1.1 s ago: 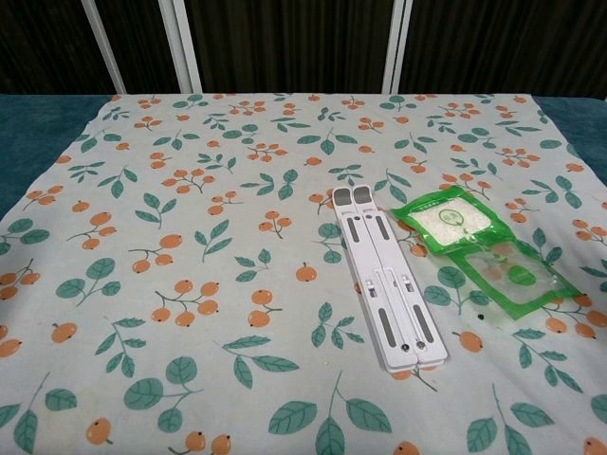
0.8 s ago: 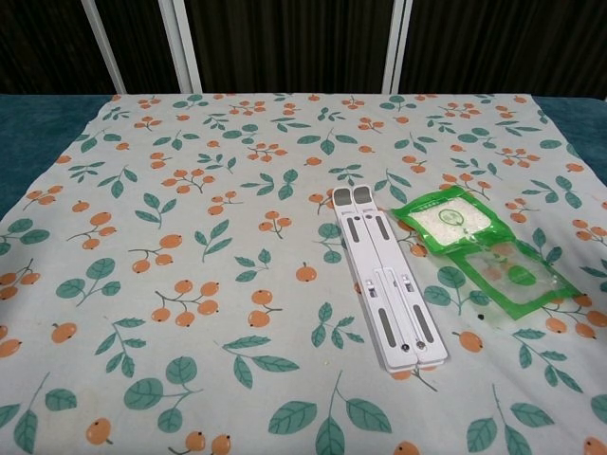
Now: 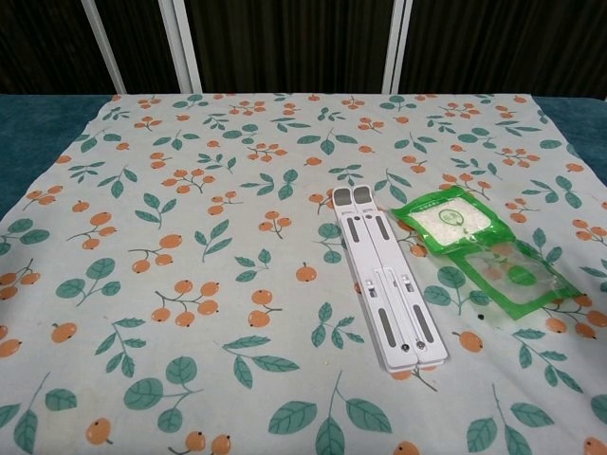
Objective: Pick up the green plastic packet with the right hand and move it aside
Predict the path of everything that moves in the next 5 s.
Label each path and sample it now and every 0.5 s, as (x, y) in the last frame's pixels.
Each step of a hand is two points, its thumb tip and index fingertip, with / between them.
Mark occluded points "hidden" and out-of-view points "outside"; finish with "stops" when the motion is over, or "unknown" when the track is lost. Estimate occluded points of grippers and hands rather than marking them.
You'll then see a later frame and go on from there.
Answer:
green plastic packet: (484, 249) (484, 249) (484, 249) (484, 249) (483, 249) (482, 246) (481, 238) (480, 235) (477, 219) (474, 171) (502, 74)
right robot hand: outside (585, 346)/(537, 206) (511, 340)/(468, 215) (462, 307)/(424, 196) (446, 287)/(411, 193) (444, 258)/(419, 187) (451, 242)/(429, 187) (452, 234)/(432, 194) (452, 202)/(439, 184) (460, 143)/(454, 127) (481, 82)/(484, 64)

